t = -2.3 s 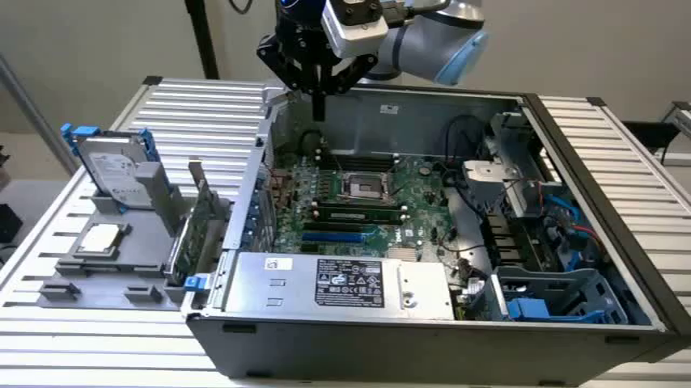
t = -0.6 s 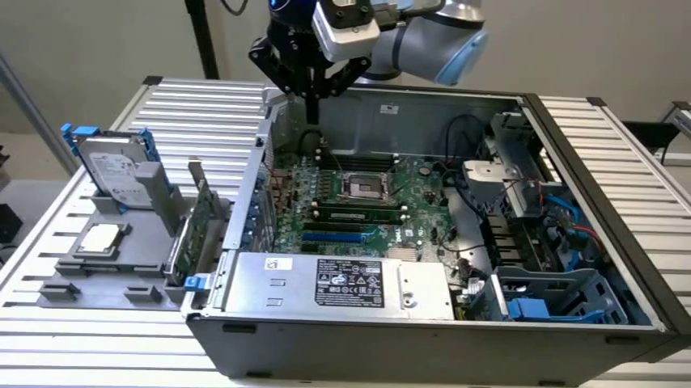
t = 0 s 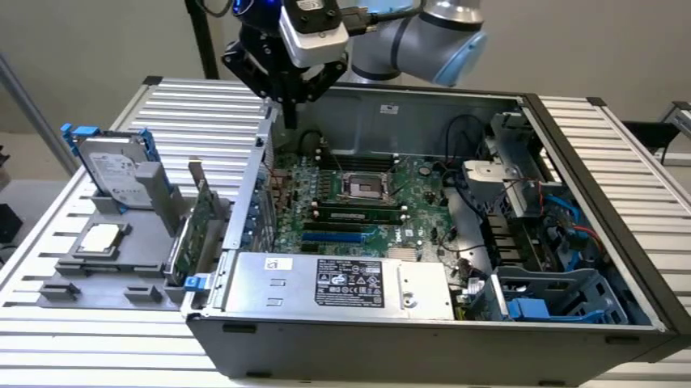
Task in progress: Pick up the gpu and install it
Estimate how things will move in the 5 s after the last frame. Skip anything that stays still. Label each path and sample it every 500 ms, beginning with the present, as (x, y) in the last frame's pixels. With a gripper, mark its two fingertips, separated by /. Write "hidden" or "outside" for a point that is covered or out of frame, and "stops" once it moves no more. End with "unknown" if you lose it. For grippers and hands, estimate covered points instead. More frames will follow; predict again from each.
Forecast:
gripper: (293, 126)/(292, 126) (273, 128)/(273, 128) (254, 130)/(253, 130) (234, 132)/(233, 132) (215, 136)/(214, 136) (195, 139)/(195, 139) (176, 142)/(176, 142) (160, 145)/(160, 145) stops

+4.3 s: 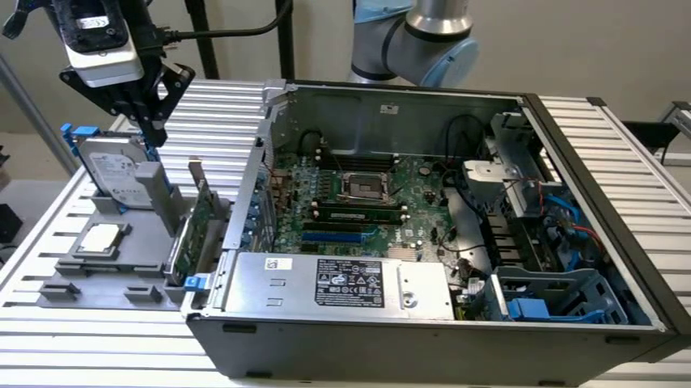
gripper: (160, 145)/(160, 145) (160, 145)/(160, 145) (164, 145)/(156, 145) (172, 145)/(148, 144) (174, 151)/(147, 149) (175, 160)/(148, 159) (177, 169)/(150, 168) (182, 177)/(156, 176) (185, 183)/(159, 182) (188, 188)/(161, 187) (189, 193)/(164, 192)

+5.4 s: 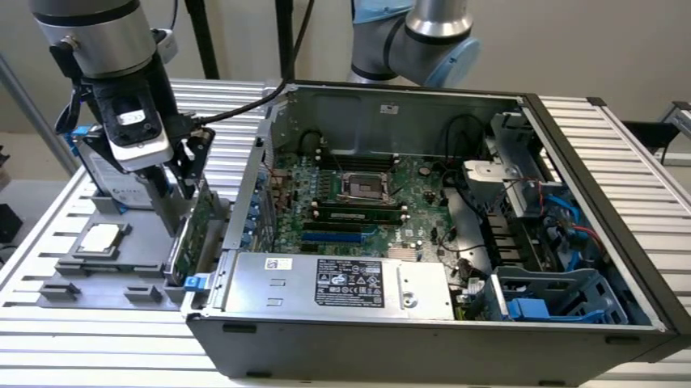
gripper: (191, 197)/(165, 196) (192, 202)/(167, 201) (193, 207)/(168, 206) (193, 212)/(169, 211) (195, 217)/(171, 216) (197, 222)/(173, 221) (198, 227)/(175, 226) (199, 231)/(176, 230) stops

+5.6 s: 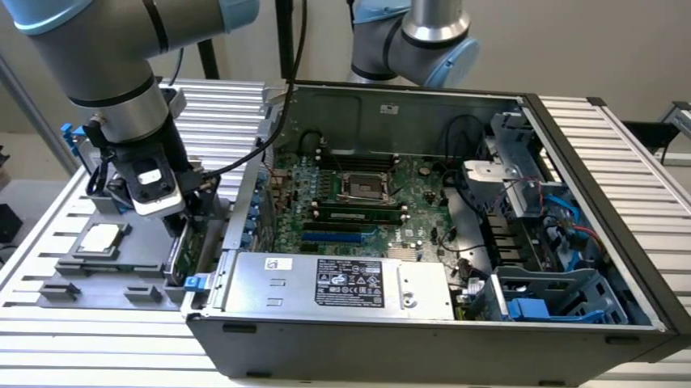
green graphics card: (191, 232) (191, 232) (191, 232) (191, 232) (191, 232) (190, 233) (190, 233) (187, 229) (185, 226) (182, 223) (178, 215)
gripper: (201, 230)/(178, 230) (198, 230)/(182, 230) (198, 231)/(182, 231) (198, 232)/(182, 231) (197, 232)/(183, 232) (196, 232)/(184, 232) (195, 232)/(184, 232) (193, 232)/(182, 231) (191, 228)/(179, 228) (188, 220)/(176, 219) (185, 209)/(172, 209)

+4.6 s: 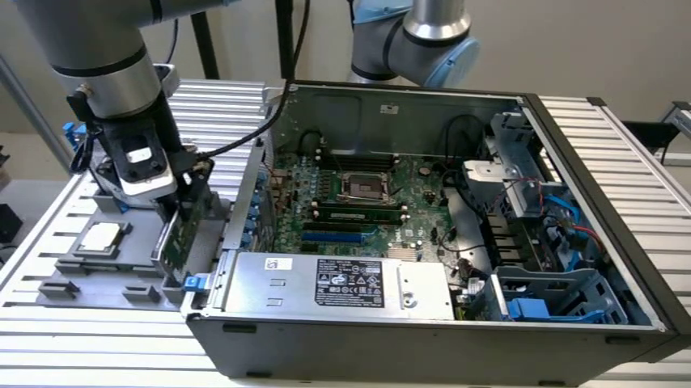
green graphics card: (181, 222) (177, 214) (175, 205) (174, 195) (178, 184) (186, 172) (199, 161) (213, 150) (233, 145) (254, 143) (276, 144)
gripper: (187, 218)/(175, 217) (184, 207)/(172, 206) (182, 195)/(169, 195) (182, 182)/(168, 182) (186, 169)/(172, 168) (195, 154)/(181, 153) (209, 138)/(194, 137) (225, 122)/(209, 121) (247, 121)/(230, 120) (269, 121)/(253, 121) (291, 124)/(275, 123)

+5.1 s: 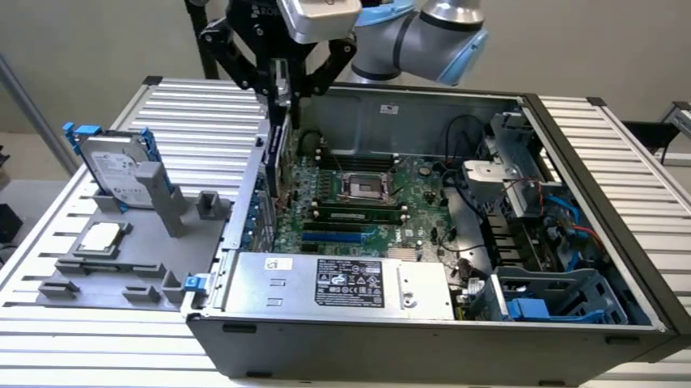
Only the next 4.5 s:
green graphics card: (281, 144) (304, 149) (327, 154) (349, 160) (367, 164) (380, 169) (388, 172) (392, 174) stops
gripper: (296, 125)/(280, 124) (317, 130)/(302, 130) (339, 137)/(323, 136) (360, 143)/(344, 142) (378, 149)/(363, 148) (387, 154)/(372, 153) (392, 158)/(377, 158) (397, 159)/(383, 158) stops

